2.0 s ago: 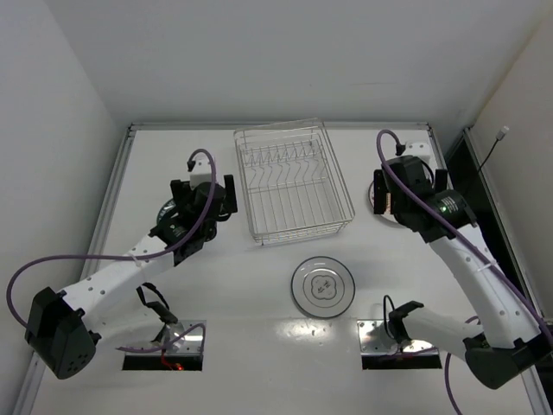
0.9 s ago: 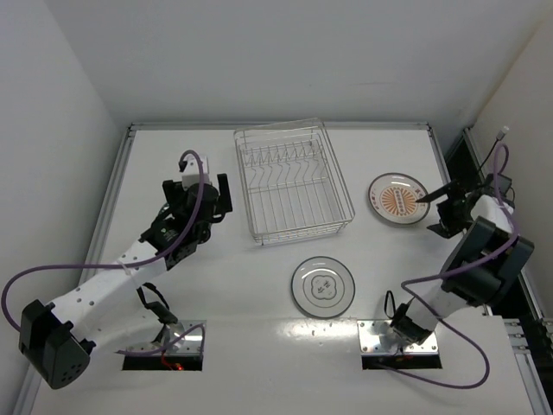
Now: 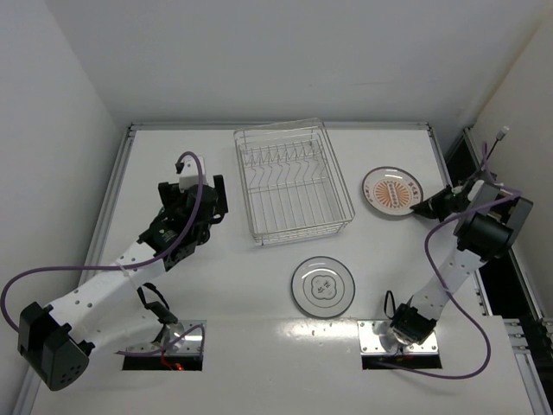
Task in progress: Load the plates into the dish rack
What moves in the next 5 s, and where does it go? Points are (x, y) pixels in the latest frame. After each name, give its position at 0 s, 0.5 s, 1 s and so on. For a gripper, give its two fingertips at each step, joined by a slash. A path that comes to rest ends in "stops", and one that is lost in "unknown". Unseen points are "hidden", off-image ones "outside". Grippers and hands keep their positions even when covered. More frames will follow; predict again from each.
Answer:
orange sunburst plate: (392, 191) (387, 158) (342, 119) (331, 142) (323, 146) (319, 149) stops
white plate with black line pattern: (322, 287) (322, 287) (322, 287) (322, 287) (322, 287) (322, 287) (322, 287) (322, 286) (322, 278) (335, 258) (345, 204)
right gripper: (410, 207)/(413, 211) (406, 168)/(408, 173) (360, 124)/(358, 134) (332, 144)/(344, 145) (316, 155)/(343, 150) (315, 188)/(347, 186) (329, 243)/(355, 254) (339, 282)/(359, 303) (344, 280)/(353, 289) (359, 262)/(362, 265) (367, 195)/(372, 200)

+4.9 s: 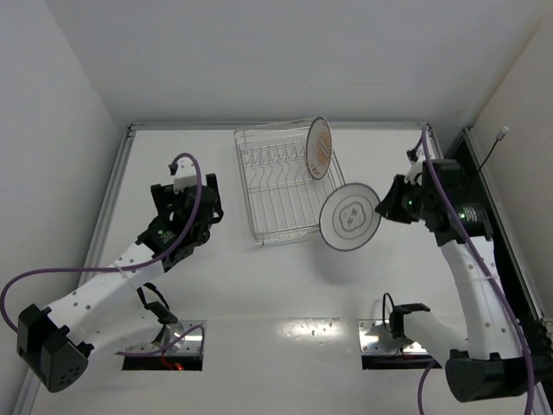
white plate with black line pattern: (350, 217) (324, 151) (315, 139) (312, 149) stops
green-rimmed plate: hidden hidden hidden hidden (185, 219) (184, 219) (180, 218) (201, 182) (252, 110) (294, 132) (299, 142)
left gripper: (156, 185)/(211, 175) (156, 185)/(211, 175) (156, 185)/(211, 175) (156, 185)/(211, 175) (168, 185)/(217, 183) (192, 185)/(207, 217) (194, 208)/(200, 221) (214, 183)/(217, 186) (254, 108)/(259, 110) (291, 127)/(296, 126) (296, 136)/(300, 134)
right gripper: (375, 208)/(379, 213) (336, 143)/(340, 148) (311, 139)/(316, 141) (304, 151)/(309, 151) (297, 156)/(331, 149) (317, 142)/(342, 143) (329, 158)/(353, 159) (344, 172)/(369, 174) (363, 185)/(388, 187) (374, 195)/(398, 198) (377, 204)/(401, 205)

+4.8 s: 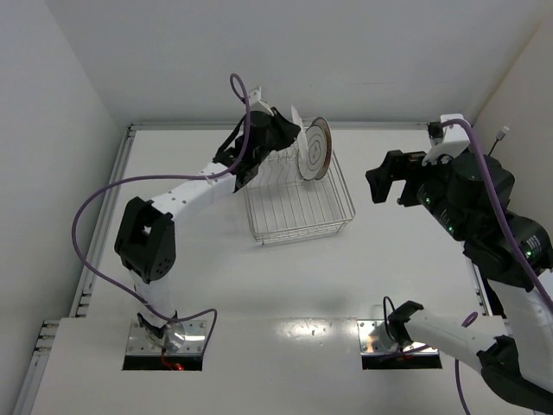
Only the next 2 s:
green-rimmed plate: (300, 137) (298, 150) (300, 154) stops
left gripper: (296, 131)/(301, 129) (295, 145)/(299, 143) (289, 135)/(305, 131) (281, 113)/(314, 109) (220, 153)/(269, 157)
right gripper: (378, 202)/(401, 204) (377, 206)/(400, 207) (378, 206)/(400, 208) (374, 201)/(397, 203) (354, 205)/(377, 204)

